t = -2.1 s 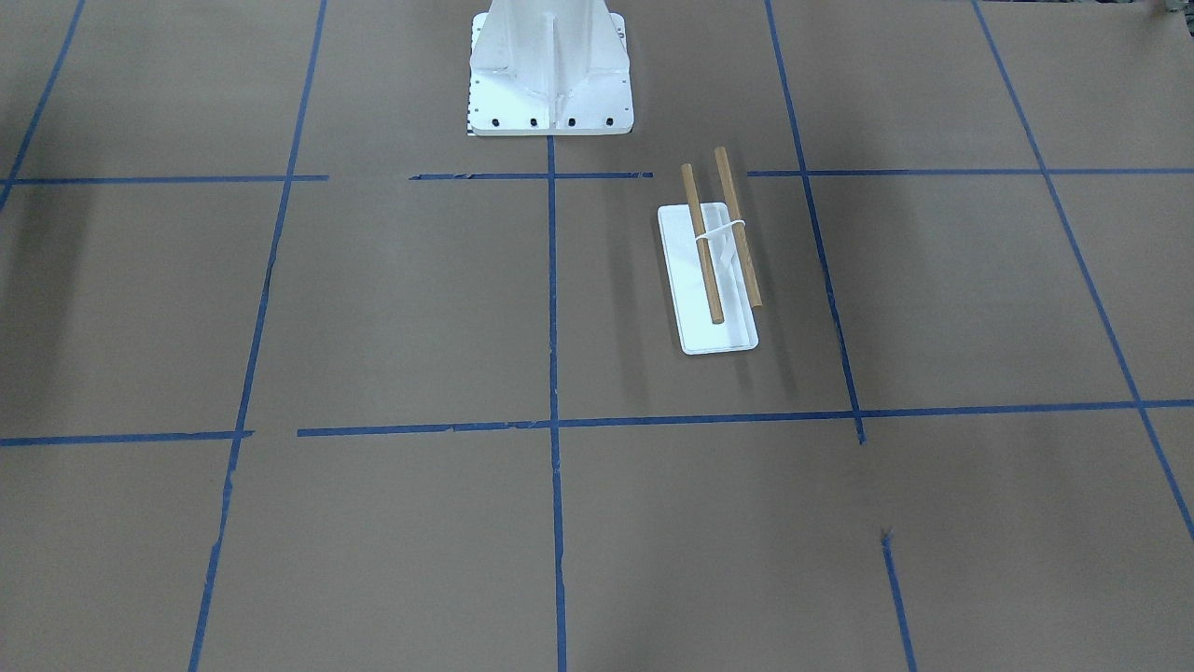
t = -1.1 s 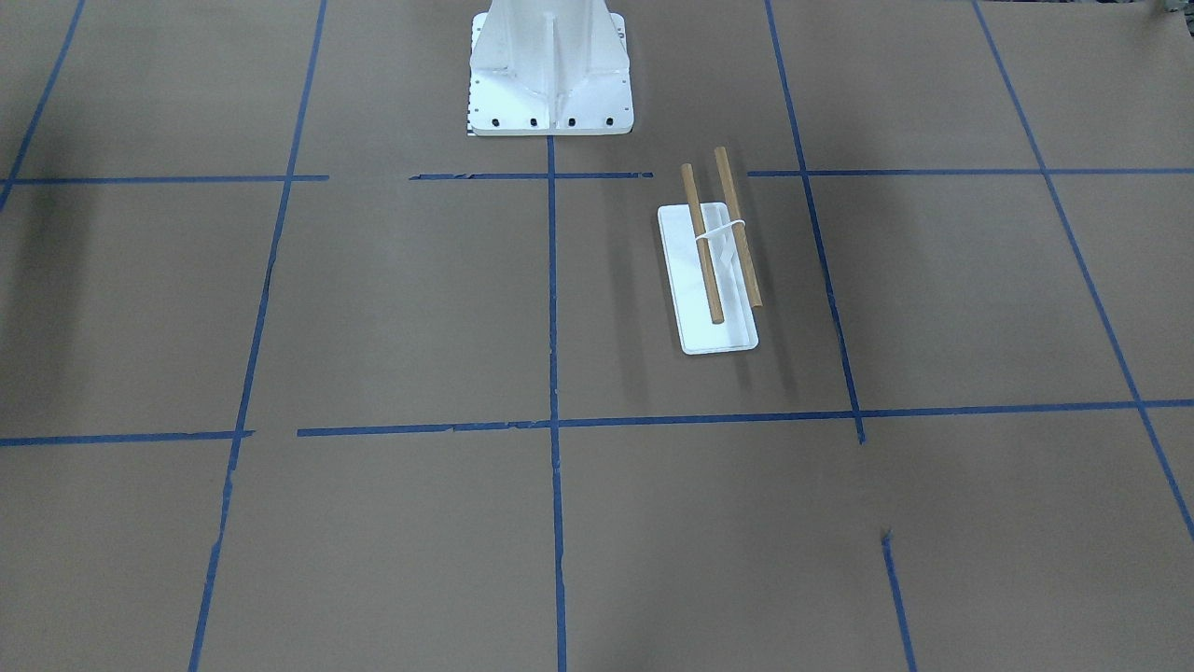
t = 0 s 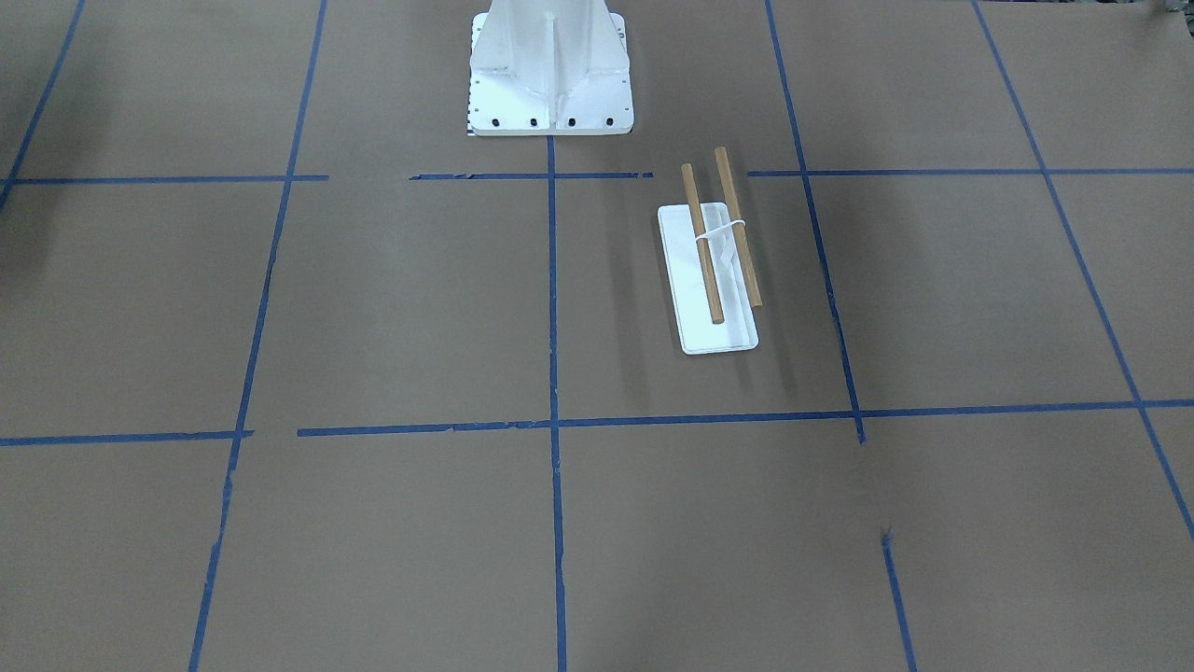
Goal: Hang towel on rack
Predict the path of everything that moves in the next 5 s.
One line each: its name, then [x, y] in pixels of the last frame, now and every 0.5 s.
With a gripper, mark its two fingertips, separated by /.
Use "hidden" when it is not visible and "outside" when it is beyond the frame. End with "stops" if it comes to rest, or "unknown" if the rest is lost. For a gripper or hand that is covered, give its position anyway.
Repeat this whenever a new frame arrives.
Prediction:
purple towel: hidden hidden hidden hidden hidden hidden [52, 367] [230, 328] [408, 288] [462, 268] [484, 254]
robot's left gripper: outside outside outside outside outside outside outside/[1154, 268] [1064, 331]/[984, 294] [860, 319]/[795, 316] [667, 288]/[621, 303] [581, 257]/[543, 274]
robot's right gripper: outside outside outside outside outside outside outside [230, 245]/[228, 246] [390, 192]/[388, 193] [457, 163]/[456, 165] [486, 143]/[485, 144]

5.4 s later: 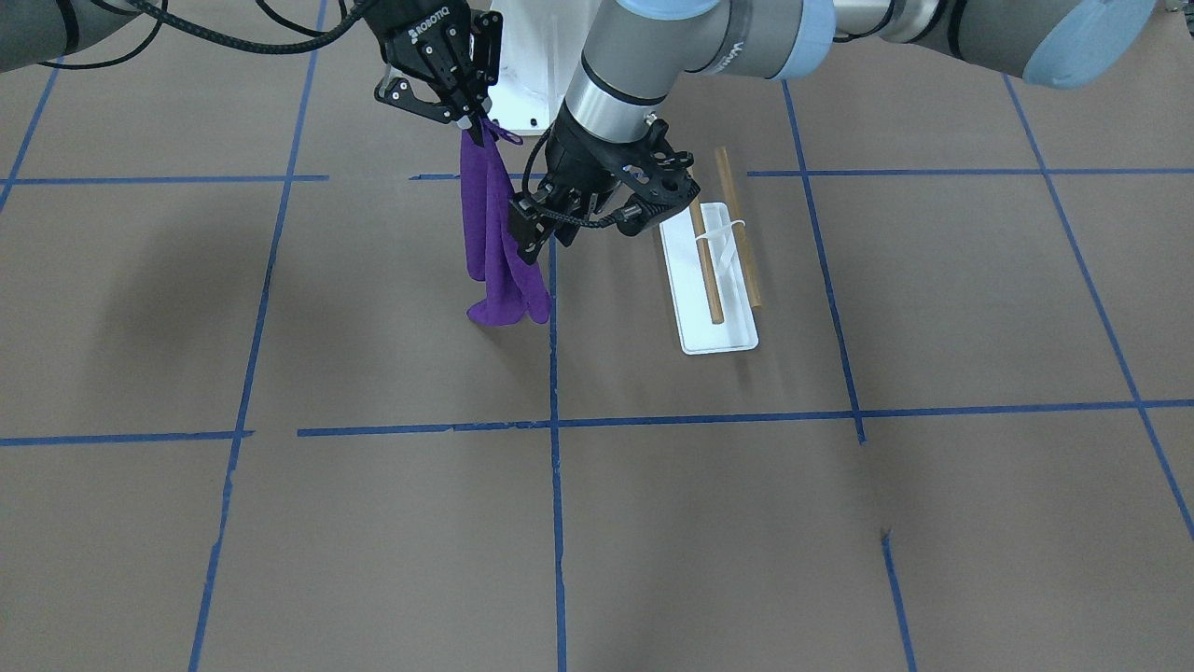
purple towel: [500, 243] [502, 236] [503, 235] [503, 235] [537, 242] [592, 253] [666, 255] [725, 257] [721, 265] stops
robot's left gripper: [560, 239]/[525, 256] [547, 228]/[515, 242] [541, 235]/[523, 244] [535, 242]/[534, 242] [552, 235]/[551, 236] [618, 209]/[617, 210] [719, 221]/[718, 221] [830, 255]/[829, 254] [861, 274]/[838, 270] [1013, 293]/[932, 275] [1173, 265]/[1094, 254]
robot's right gripper: [489, 141]/[487, 143] [495, 138]/[494, 139] [497, 136]/[496, 137] [498, 136]/[496, 137] [508, 127]/[491, 142] [445, 163]/[375, 206] [283, 240]/[204, 281] [88, 250]/outside outside outside outside

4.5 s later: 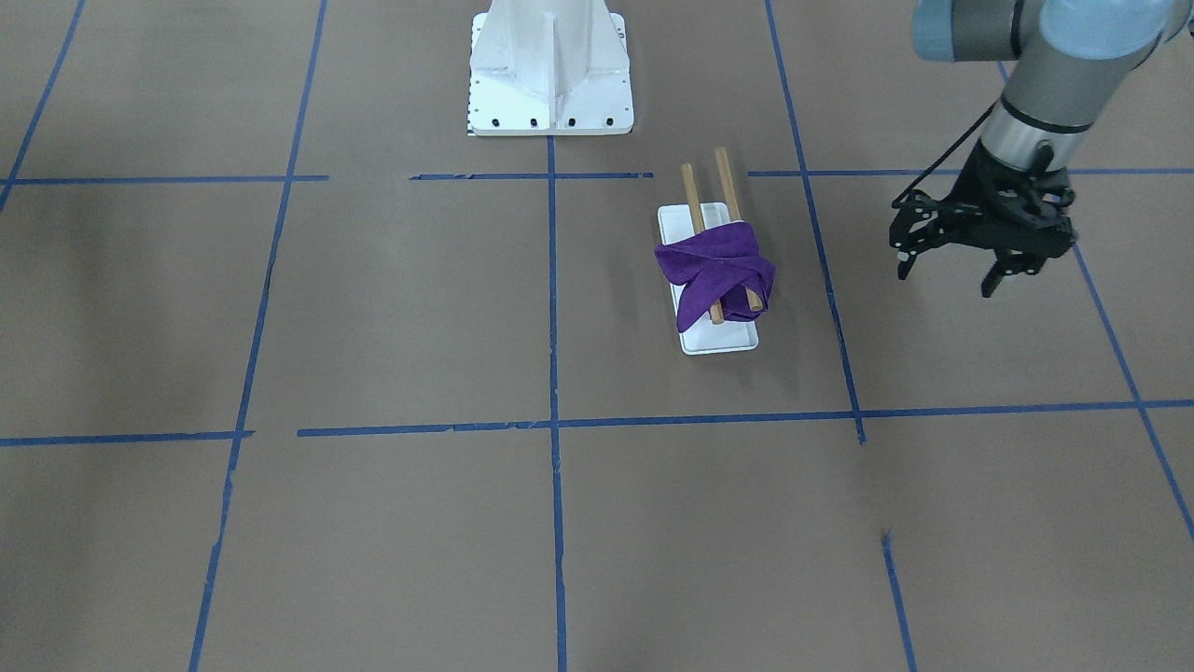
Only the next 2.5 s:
robot's left gripper: [1021, 292]/[940, 275] [1183, 263]/[1103, 253] outside outside stops

